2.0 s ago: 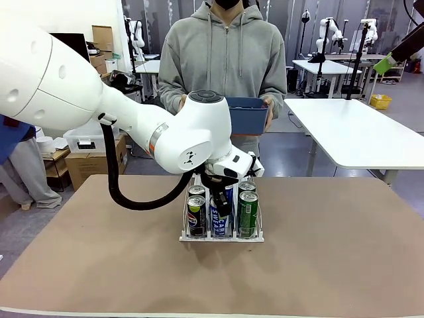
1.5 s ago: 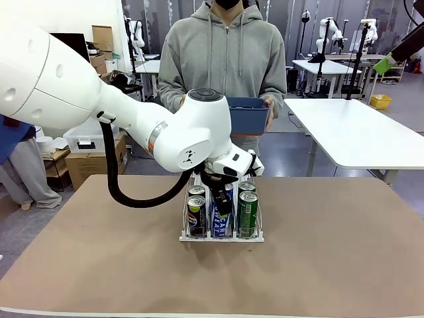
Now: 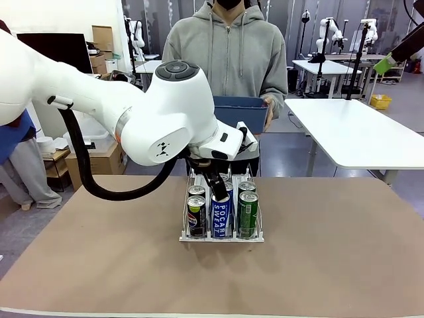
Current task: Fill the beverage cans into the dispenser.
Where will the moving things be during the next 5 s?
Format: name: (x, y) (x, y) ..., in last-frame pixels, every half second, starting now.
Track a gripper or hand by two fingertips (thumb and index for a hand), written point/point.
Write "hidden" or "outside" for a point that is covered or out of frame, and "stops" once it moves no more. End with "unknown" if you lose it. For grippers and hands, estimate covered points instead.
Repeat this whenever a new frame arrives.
blue plastic bin: (229, 115) (229, 115) (228, 115) (228, 115) (227, 112) (227, 109) (227, 110) (224, 109) (224, 110) (219, 107) (217, 105)
black Pepsi can: hidden hidden hidden hidden hidden hidden hidden hidden (204, 71) (149, 76) (140, 79)
hand on the left: (195, 101)/(189, 125) (195, 101)/(189, 125) (195, 101)/(189, 125) (195, 101)/(190, 125) (195, 99)/(190, 123) (194, 95)/(189, 113) (205, 91)/(199, 95) (224, 92)/(228, 94) (211, 68)/(208, 72) (157, 73)/(134, 83) (151, 77)/(125, 89)
hand on the right: (264, 101)/(268, 123) (264, 101)/(268, 123) (264, 101)/(267, 123) (264, 101)/(267, 123) (262, 97)/(267, 121) (262, 93)/(267, 120) (261, 93)/(267, 120) (258, 92)/(264, 119) (259, 94)/(264, 120) (253, 92)/(259, 117) (251, 89)/(256, 116)
robot's left gripper: (220, 198)/(207, 173) (220, 198)/(208, 173) (188, 166)/(179, 145) (149, 112)/(145, 95) (133, 75)/(129, 64) (127, 67)/(122, 56) (126, 67)/(122, 56) (120, 65)/(116, 56) stops

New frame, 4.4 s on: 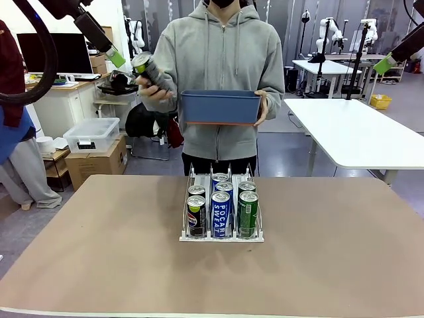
black Pepsi can: (152, 74) (140, 79) (141, 82) (145, 86) (146, 86) (146, 84) (145, 82) (144, 82) (143, 83) (142, 83) (140, 83)
hand on the left: (159, 71)/(137, 81) (152, 77)/(126, 89) (153, 79)/(126, 91) (158, 82)/(131, 95) (160, 83)/(134, 95) (160, 81)/(133, 93) (159, 80)/(132, 91) (159, 80)/(131, 91) (158, 80)/(130, 92) stops
robot's left gripper: (122, 66)/(117, 56) (122, 66)/(116, 56) (122, 66)/(116, 56) (124, 66)/(117, 55) (133, 71)/(125, 60) (139, 77)/(130, 65) (141, 82)/(131, 70) (146, 87)/(135, 76) (148, 87)/(140, 78) (143, 84)/(141, 81) (142, 84)/(136, 78)

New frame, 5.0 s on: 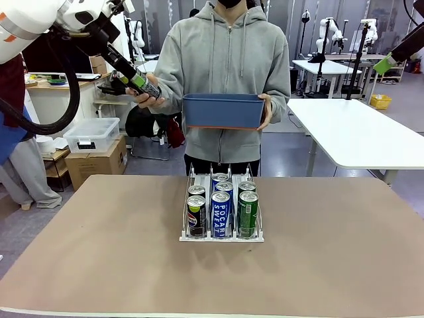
black Pepsi can: (140, 83) (139, 83) (140, 82) (140, 82) (140, 82) (140, 85) (140, 85) (140, 90) (143, 107) (147, 129) (151, 140)
hand on the left: (156, 81)/(127, 91) (155, 80)/(126, 91) (156, 80)/(127, 91) (156, 80)/(127, 91) (156, 80)/(127, 91) (158, 65)/(122, 95) (175, 90)/(171, 128) (190, 94)/(192, 119) (192, 96)/(193, 121) stops
robot's left gripper: (142, 84)/(136, 78) (139, 82)/(138, 80) (142, 84)/(136, 77) (142, 84)/(136, 76) (142, 84)/(136, 76) (142, 84)/(136, 77) (142, 84)/(136, 77) (143, 85)/(136, 78) (148, 102)/(139, 94) (153, 130)/(144, 122) (156, 140)/(147, 131)

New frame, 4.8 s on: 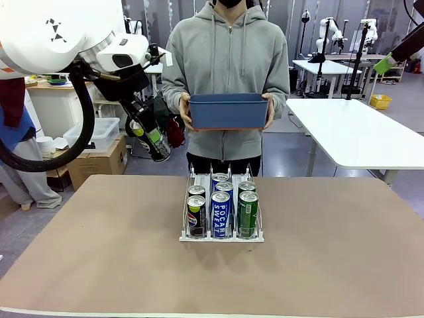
black Pepsi can: (150, 140) (152, 141) (155, 147) (163, 175) (181, 204) (183, 210) (186, 214) (186, 210) (189, 208) (193, 208) (197, 207)
black Pepsi can: (197, 217) (197, 217) (197, 217) (197, 217) (197, 217) (197, 217) (197, 217) (199, 215) (200, 212) (200, 210) (202, 205)
black Pepsi can: (197, 205) (197, 205) (197, 205) (197, 205) (197, 205) (197, 205) (197, 205) (197, 204) (197, 202) (197, 200) (198, 196)
robot's left gripper: (156, 139)/(147, 130) (155, 140)/(146, 131) (164, 145)/(152, 136) (170, 185)/(159, 172) (184, 209)/(178, 193) (185, 216)/(181, 200) (187, 221)/(182, 205) (189, 215)/(184, 200) (191, 214)/(186, 200) (195, 215)/(191, 200) (202, 209)/(196, 196)

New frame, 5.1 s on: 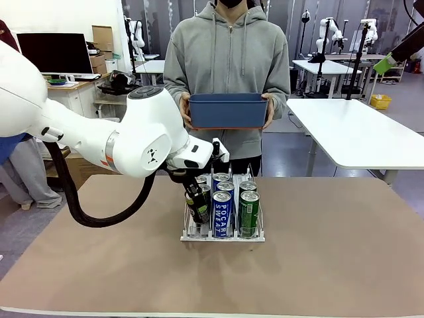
black Pepsi can: (198, 206) (198, 208) (196, 213) (196, 216) stops
hand on the left: (189, 97)/(191, 121) (188, 97)/(190, 121) (189, 97)/(190, 121) (189, 98)/(191, 122) (189, 99)/(191, 123) (191, 99)/(192, 122) (191, 99)/(192, 122) (190, 98)/(191, 122) (192, 99)/(192, 123) (199, 99)/(194, 125) (196, 104)/(189, 126)
hand on the right: (262, 95)/(267, 121) (261, 95)/(266, 121) (261, 94)/(266, 120) (262, 96)/(267, 121) (261, 97)/(267, 122) (263, 97)/(269, 122) (263, 96)/(268, 122) (262, 96)/(267, 121) (263, 97)/(268, 122) (265, 99)/(271, 124) (260, 99)/(282, 124)
robot's left gripper: (202, 208)/(196, 195) (203, 210)/(197, 198) (201, 215)/(195, 203) (199, 216)/(190, 199) (198, 199)/(186, 180) (197, 197)/(183, 177) (198, 197)/(185, 178) (176, 171)/(169, 155) (135, 117)/(131, 107) (120, 83)/(114, 71) (116, 78)/(110, 66)

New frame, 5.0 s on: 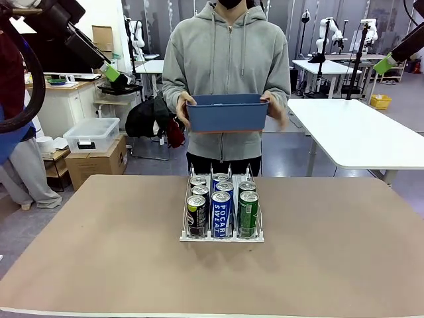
blue plastic bin: (227, 113) (228, 113) (229, 115) (226, 113) (222, 111) (205, 113) (196, 112) (194, 113) (198, 115) (199, 115) (207, 111)
green soda can: hidden hidden (238, 90) (260, 60) (287, 23) (312, 38) (318, 78) (315, 72) (321, 75) (322, 79) (326, 81)
hand on the left: (196, 104)/(189, 126) (197, 101)/(190, 123) (198, 103)/(191, 124) (196, 102)/(188, 123) (191, 101)/(184, 123) (178, 101)/(166, 121) (168, 102)/(156, 121) (166, 102)/(154, 122) (170, 103)/(158, 123) (171, 103)/(159, 123) (180, 101)/(169, 121)
hand on the right: (260, 99)/(282, 124) (228, 95)/(233, 107) (236, 84)/(230, 99) (263, 53)/(252, 66) (295, 17)/(280, 28) (301, 34)/(324, 36) (311, 69)/(330, 85) (307, 64)/(327, 78) (314, 68)/(333, 81) (315, 71)/(334, 86) (318, 73)/(338, 89)

